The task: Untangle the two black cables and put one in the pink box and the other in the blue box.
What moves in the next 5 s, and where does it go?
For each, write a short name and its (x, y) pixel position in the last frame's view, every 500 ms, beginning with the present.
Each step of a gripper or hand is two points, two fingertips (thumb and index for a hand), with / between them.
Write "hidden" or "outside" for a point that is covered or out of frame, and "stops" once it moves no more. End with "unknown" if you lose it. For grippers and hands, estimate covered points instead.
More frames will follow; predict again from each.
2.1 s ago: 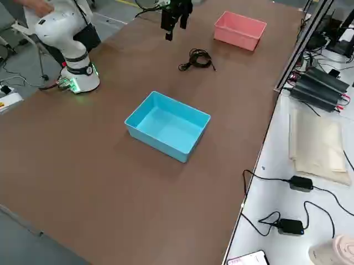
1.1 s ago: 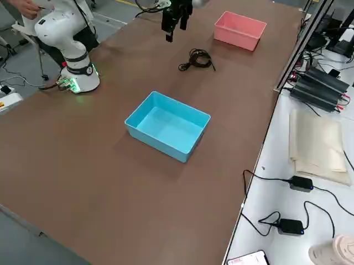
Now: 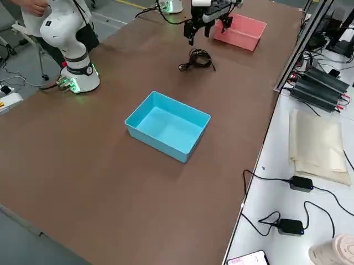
thin black bundled cable: (195, 64) (195, 64) (195, 64) (195, 64) (195, 62) (195, 61) (197, 48) (196, 42) (194, 38) (193, 34) (193, 34)
black coiled cable: (200, 58) (200, 58) (200, 58) (200, 58) (202, 57) (203, 56) (209, 42) (208, 36) (205, 32) (204, 29) (205, 28)
left gripper: (191, 45)/(207, 36) (188, 52)/(204, 46) (186, 59)/(201, 53) (186, 59)/(201, 55) (186, 59)/(200, 54) (185, 58)/(200, 54) (185, 53)/(200, 48) (184, 48)/(198, 44) (183, 43)/(196, 39) (183, 38)/(194, 36) (186, 39)/(193, 38)
right gripper: (215, 25)/(223, 33) (209, 39)/(220, 46) (204, 52)/(217, 57) (204, 57)/(215, 64) (206, 59)/(213, 63) (209, 60)/(211, 62) (216, 45)/(218, 46) (216, 37)/(218, 38) (214, 32)/(216, 33) (213, 28)/(215, 29) (213, 27)/(215, 28)

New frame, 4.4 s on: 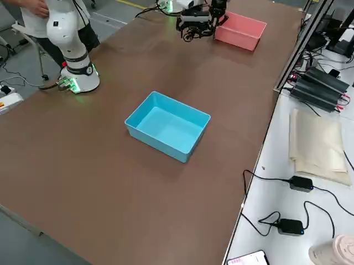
thin black bundled cable: (192, 34) (193, 34) (193, 34) (187, 35) (178, 36) (169, 38) (167, 64) (165, 91) (169, 104) (172, 113) (176, 122)
black coiled cable: (204, 29) (204, 28) (205, 28) (208, 29) (211, 31) (213, 33) (227, 22) (240, 11) (241, 23) (241, 27) (242, 30)
left gripper: (182, 38)/(195, 36) (185, 39)/(194, 37) (188, 40)/(192, 39) (188, 44)/(190, 43) (185, 50)/(188, 49) (182, 56)/(185, 55) (184, 80)/(186, 79) (185, 104)/(188, 103) (188, 115)/(190, 114) (186, 119)/(189, 116) (182, 121)/(188, 115)
right gripper: (212, 28)/(215, 29) (213, 27)/(215, 29) (214, 27)/(216, 28) (216, 28)/(219, 29) (221, 29)/(223, 30) (225, 31)/(227, 32) (236, 22)/(238, 23) (247, 13)/(249, 14) (245, 18)/(252, 19) outside outside
human hand: (48, 8)/(48, 13) (48, 8)/(48, 13) (48, 7)/(48, 13) (48, 7)/(48, 13) (50, 6)/(49, 12) (51, 6)/(50, 12) (53, 6)/(50, 12) (54, 7)/(51, 12) (55, 7)/(52, 13) outside outside

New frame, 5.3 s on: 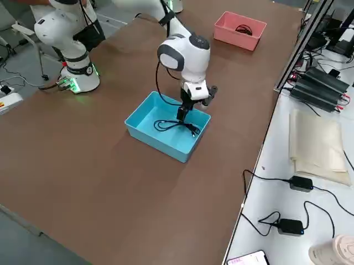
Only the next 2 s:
left gripper: (180, 123)/(186, 115) (177, 92)/(187, 81) (174, 65)/(187, 53) (172, 55)/(185, 43) (170, 49)/(184, 37)

